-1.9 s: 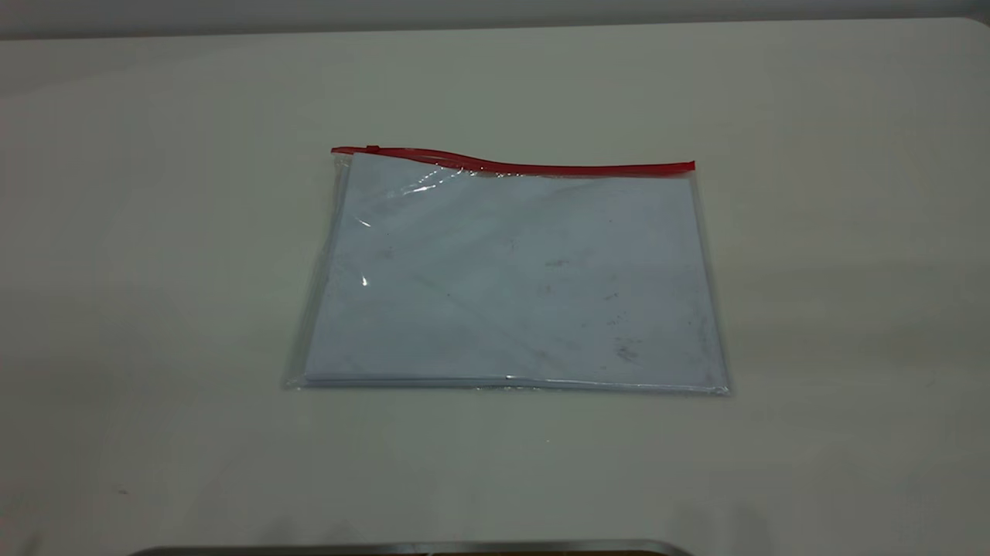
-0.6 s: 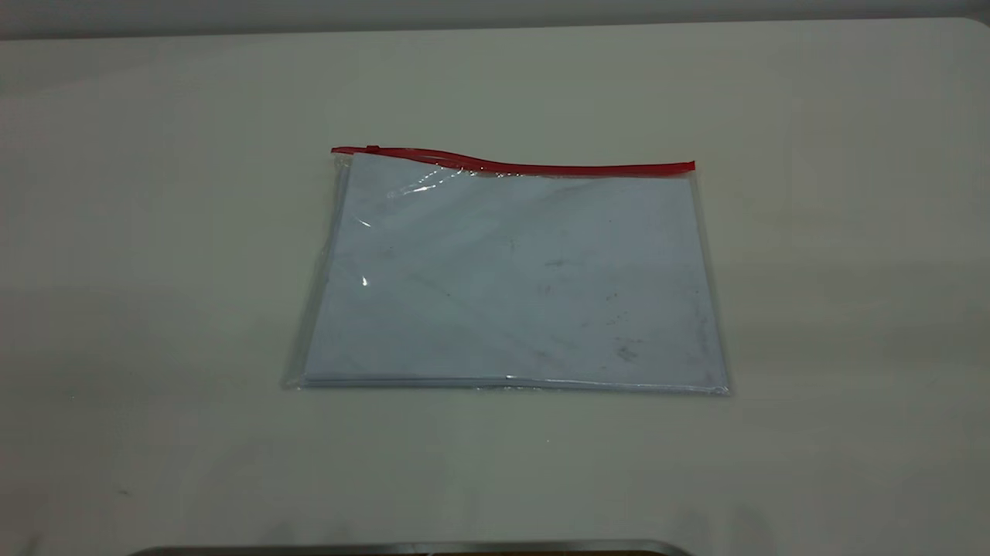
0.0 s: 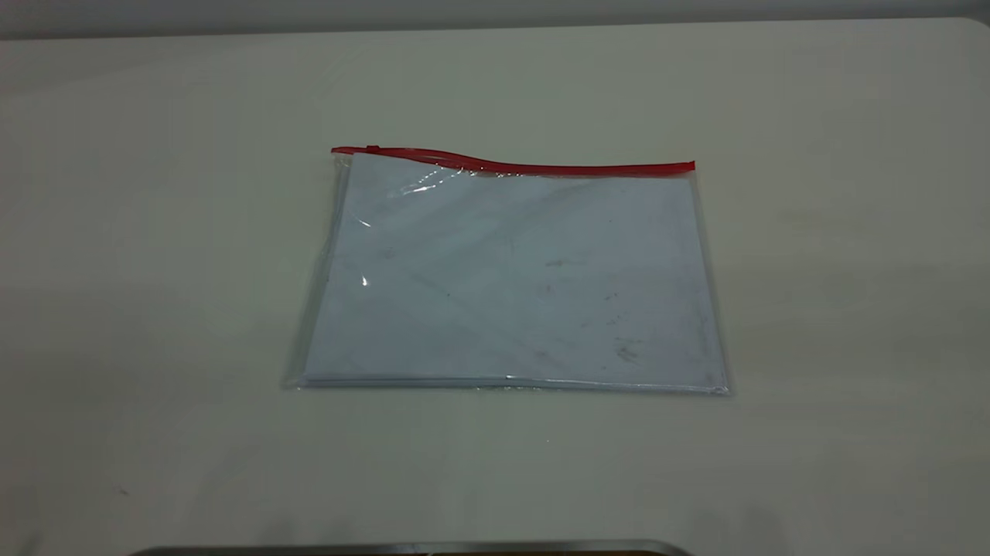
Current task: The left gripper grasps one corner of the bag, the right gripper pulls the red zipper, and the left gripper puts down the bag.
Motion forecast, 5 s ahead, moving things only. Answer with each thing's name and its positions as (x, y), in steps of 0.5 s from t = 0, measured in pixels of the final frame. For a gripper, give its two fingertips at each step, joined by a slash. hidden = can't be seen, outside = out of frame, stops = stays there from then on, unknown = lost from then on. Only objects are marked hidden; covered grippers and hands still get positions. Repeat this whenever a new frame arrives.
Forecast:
robot's left gripper: outside outside outside outside outside outside outside outside outside (185, 67)/(240, 55) (282, 162)/(327, 158)

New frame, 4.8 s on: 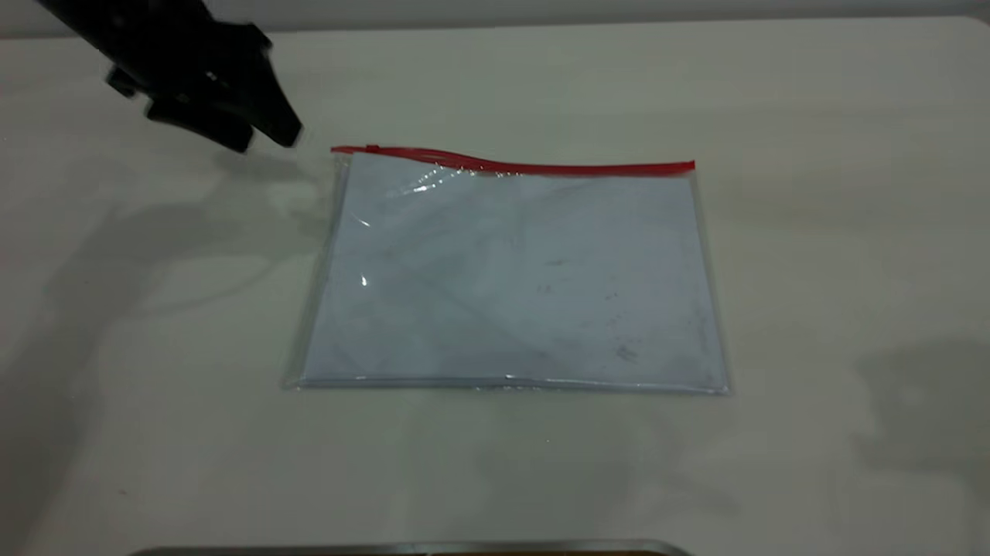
clear document bag with red zipper: (514, 275) (514, 275) (514, 275) (517, 274) (521, 273) (511, 268) (474, 259) (511, 275) (548, 291) (583, 299) (616, 301)
robot's left gripper: (247, 137)/(295, 131) (327, 185)/(370, 185) (327, 184)/(371, 184) (362, 171)/(400, 169) (397, 191)/(401, 191) (407, 154)/(408, 156) (401, 95)/(399, 99) (497, 112)/(495, 117) (530, 109)/(528, 114) (553, 125)/(551, 129) (576, 111)/(575, 115)
robot's right gripper: outside outside outside outside outside outside outside (653, 35)/(681, 12) (584, 80)/(616, 55) (576, 64)/(610, 43) (574, 70)/(606, 51)

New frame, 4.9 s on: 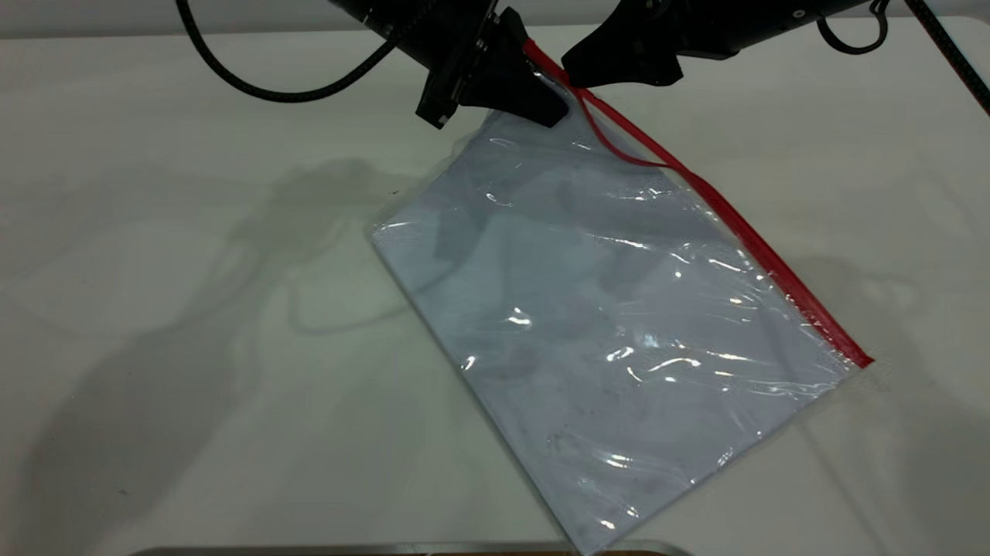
clear document bag with red zipper: (609, 303) (638, 295) (661, 289) (661, 289) (648, 276) (623, 244) (616, 229) (613, 217) (615, 213) (616, 217) (594, 232)
robot's left gripper: (568, 111)/(567, 116) (595, 112)/(594, 117) (607, 95)/(606, 99) (607, 95)/(606, 99) (597, 90)/(596, 94) (562, 66)/(561, 70) (542, 67)/(541, 70) (529, 47)/(529, 51) (514, 64)/(513, 68) (503, 76)/(502, 80) (451, 79)/(450, 82)
robot's right gripper: (574, 70)/(607, 51) (575, 69)/(605, 51) (579, 69)/(606, 53) (599, 65)/(603, 62) (606, 68)/(608, 67) (620, 75)/(623, 73) (649, 89)/(652, 87) (702, 110)/(705, 108) (764, 136)/(767, 134) (797, 137)/(800, 134) (808, 137)/(811, 135)

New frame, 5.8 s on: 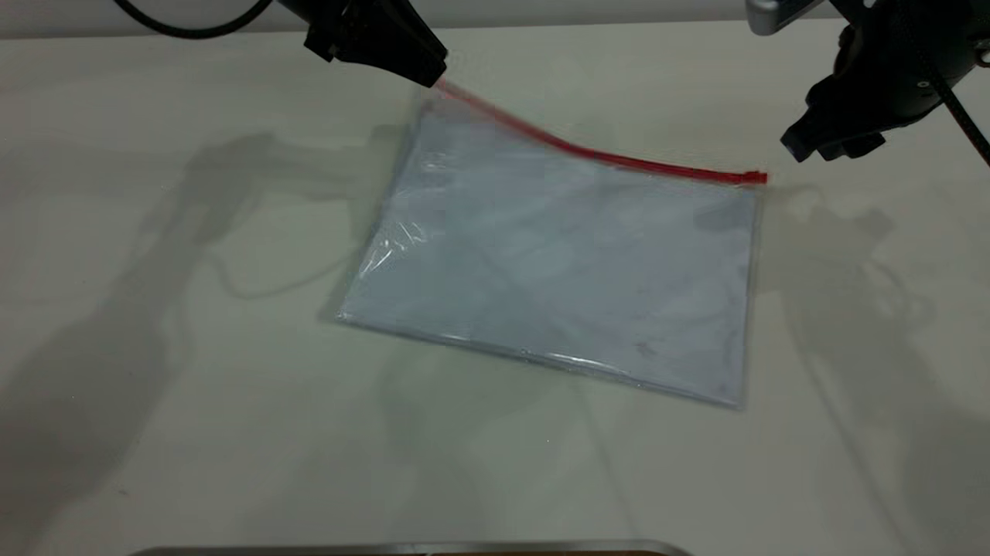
robot's left gripper: (445, 64)/(443, 77) (417, 25)/(431, 44) outside outside outside outside outside outside outside outside outside
robot's right gripper: (817, 146)/(850, 124) (766, 112)/(817, 81) outside outside outside outside outside outside stops

